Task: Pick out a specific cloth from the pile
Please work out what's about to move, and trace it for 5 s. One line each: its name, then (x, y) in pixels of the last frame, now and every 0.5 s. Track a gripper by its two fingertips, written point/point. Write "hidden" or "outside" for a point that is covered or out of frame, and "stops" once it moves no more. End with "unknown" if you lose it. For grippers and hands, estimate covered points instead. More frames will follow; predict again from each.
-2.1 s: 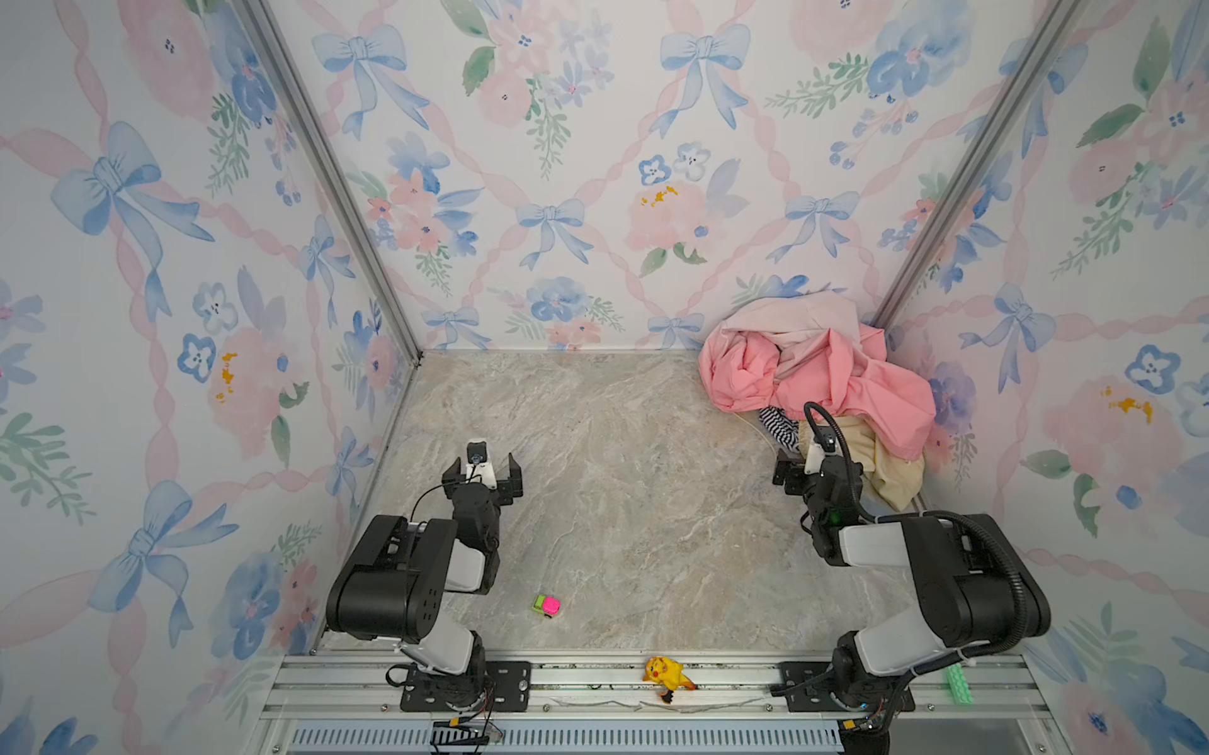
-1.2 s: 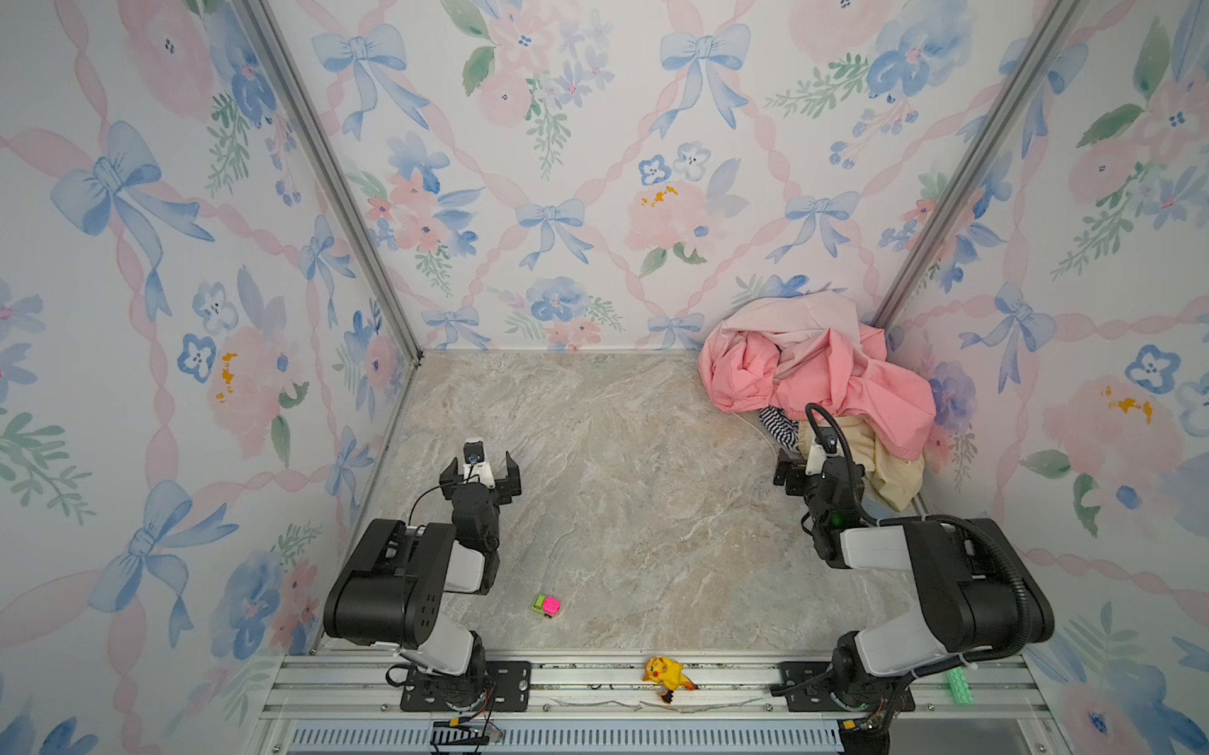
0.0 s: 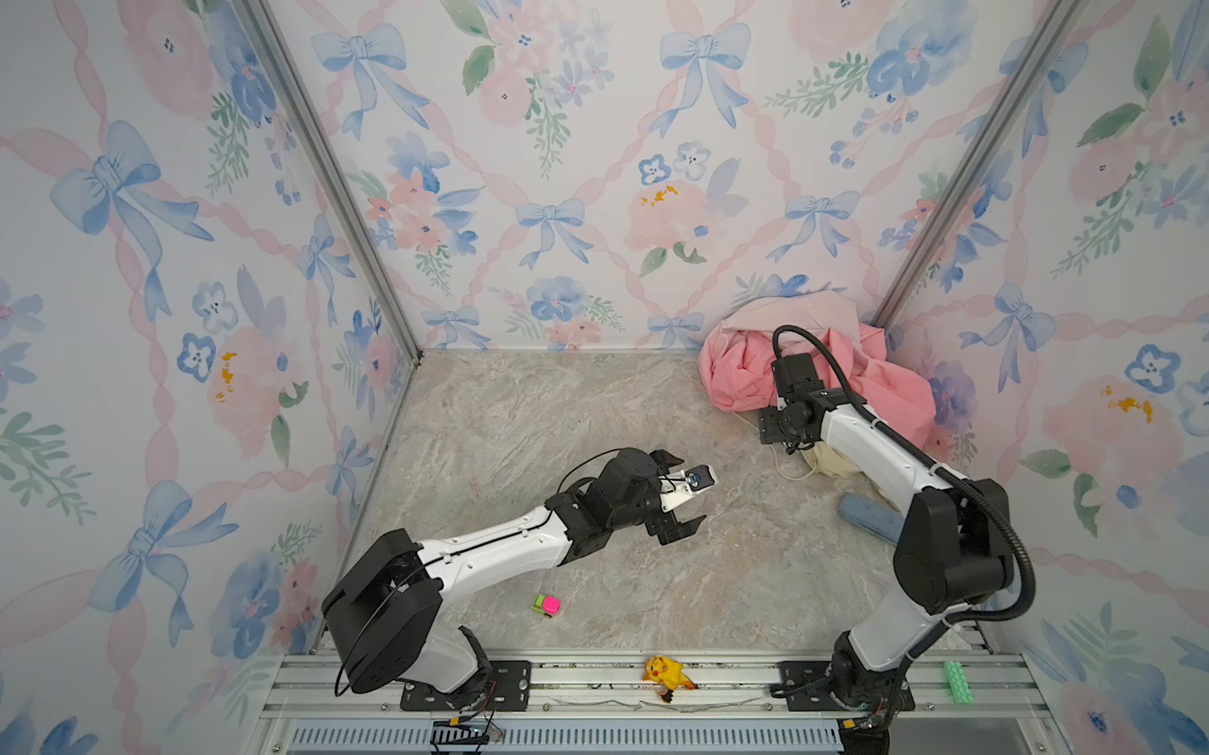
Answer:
navy and white striped cloth: (780, 427) (782, 430) (782, 430) (782, 430) (782, 431) (782, 432) (790, 394) (749, 221) (589, 359) (572, 419) (572, 419)
beige cloth: (863, 461) (863, 461) (863, 461) (863, 461) (863, 461) (863, 461) (843, 438) (847, 468) stops
robot's left gripper: (682, 464)/(703, 515) (675, 441)/(701, 490) (672, 438)/(699, 487) (669, 437)/(698, 486) (671, 438)/(699, 486) (673, 444)/(700, 492) (674, 445)/(701, 493) (668, 442)/(695, 489) (555, 442)/(609, 474) (519, 457)/(566, 465) (501, 463)/(542, 456)
robot's right gripper: (769, 430)/(806, 427) (770, 430)/(789, 425) (771, 426)/(786, 421) (777, 424)/(785, 421) (770, 429)/(790, 422) (776, 433)/(786, 429) (811, 325)/(812, 324) (845, 93)/(848, 93) (595, 317)/(596, 316) (639, 384)/(683, 373) (647, 485)/(691, 465)

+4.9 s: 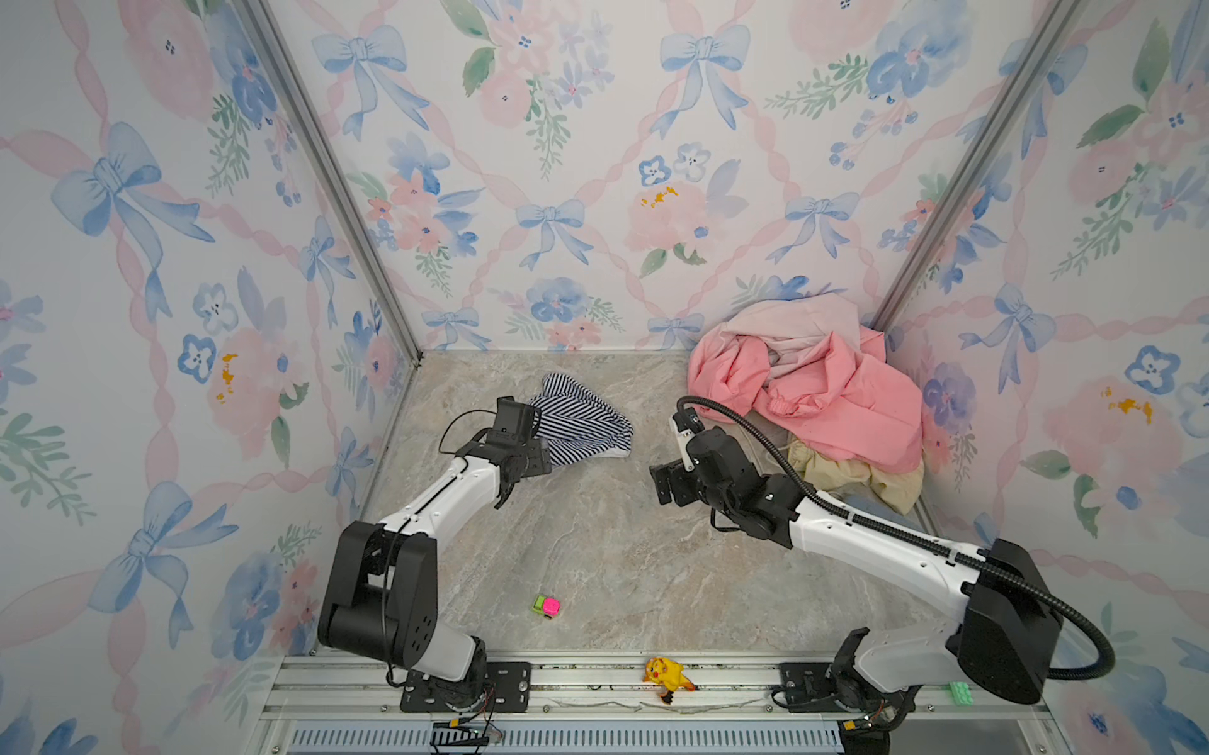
navy and white striped cloth: (572, 419) (572, 419) (555, 404) (564, 355) (596, 371) (544, 397) (525, 391) (480, 420) (521, 453) stops
robot's left gripper: (498, 461)/(540, 455) (526, 454)/(542, 451) (534, 362)/(535, 362) (575, 259)/(577, 259) (530, 302)/(531, 302) (510, 346)/(511, 346) (465, 317)/(467, 317) (471, 323)/(472, 323) (496, 407)/(497, 407) (503, 413)/(504, 412) (497, 404)/(542, 407)
robot's right gripper: (651, 468)/(695, 450) (640, 495)/(683, 473) (642, 492)/(686, 471) (653, 478)/(698, 458) (656, 482)/(701, 463) (656, 482)/(701, 464) (649, 492)/(693, 472) (645, 497)/(689, 476) (640, 504)/(683, 483) stops

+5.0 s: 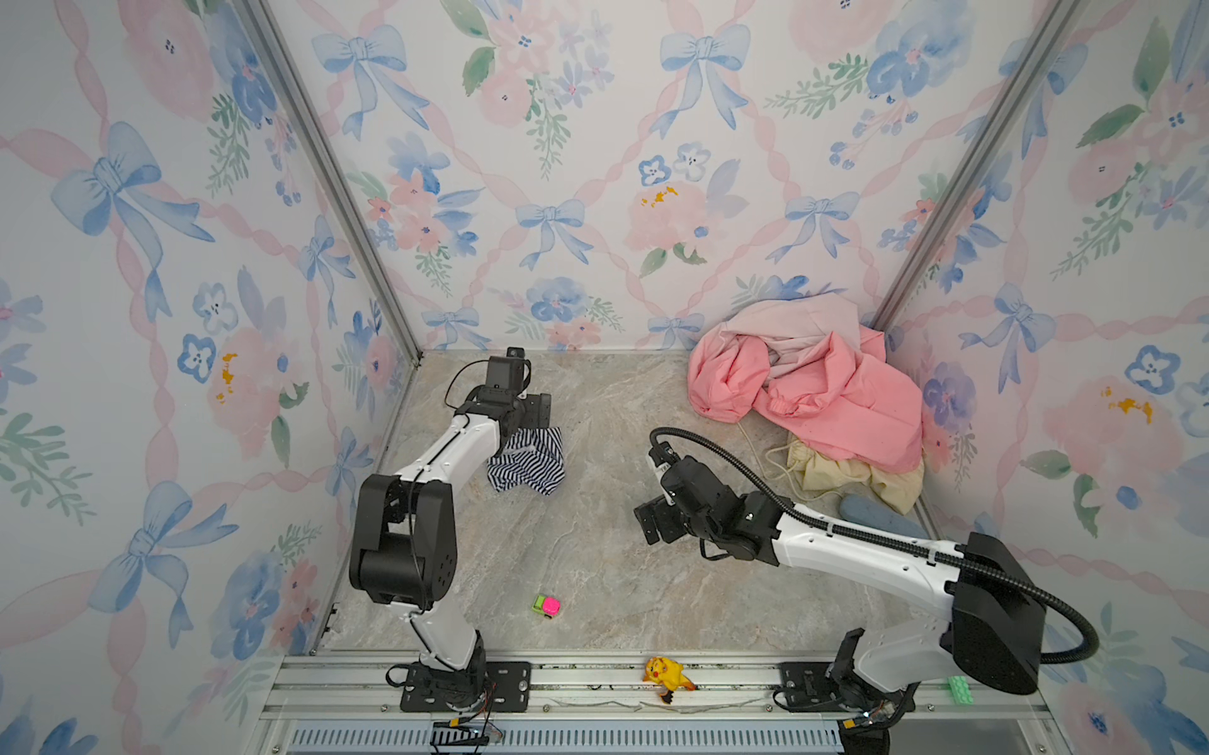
navy and white striped cloth: (525, 457) (509, 430) (510, 430) (507, 427) (505, 438) (491, 428) (503, 427) (505, 428) (506, 427) (508, 427) (509, 405)
robot's left gripper: (497, 404)/(542, 407) (539, 458)/(564, 475) (537, 483)/(556, 499) (541, 461)/(544, 463) (511, 413)/(512, 413) (481, 414)/(482, 414) (463, 406)/(496, 405) (483, 403)/(523, 406) (490, 414)/(528, 418) (512, 411)/(513, 411) (514, 390)/(516, 390)

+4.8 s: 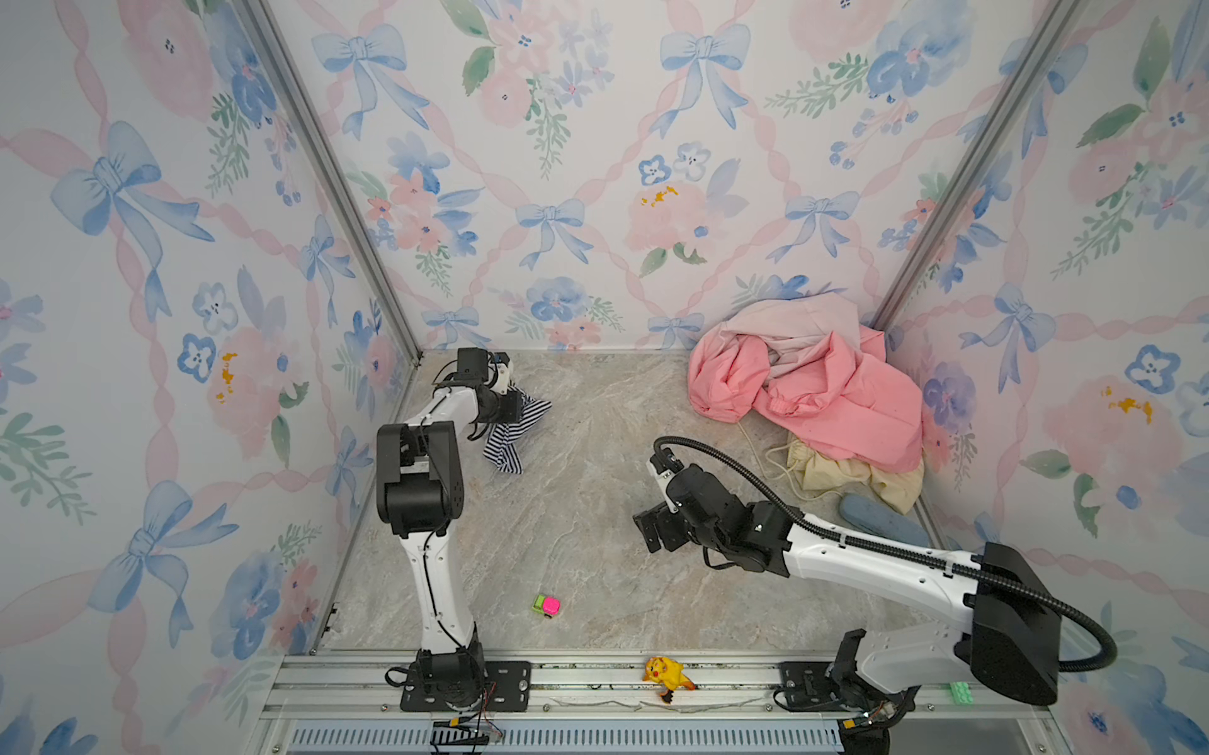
navy and white striped cloth: (510, 427) (506, 362) (516, 370) (522, 409) (525, 430) (513, 428) (501, 427) stops
robot's left gripper: (516, 411)/(518, 411) (506, 347)/(508, 347) (516, 358)/(518, 358) (521, 397)/(524, 397) (527, 420)/(529, 420) (498, 411)/(500, 411) (479, 409)/(519, 404) (463, 381)/(508, 374) (432, 505)/(480, 485) (442, 494)/(489, 479) (460, 478)/(508, 473)
robot's right gripper: (634, 519)/(676, 494) (633, 522)/(674, 496) (635, 523)/(677, 497) (638, 521)/(680, 495) (639, 521)/(680, 495) (640, 520)/(682, 494) (643, 514)/(685, 488) (655, 493)/(698, 471) (780, 460)/(831, 467) (825, 486)/(878, 504) (803, 483)/(855, 492)

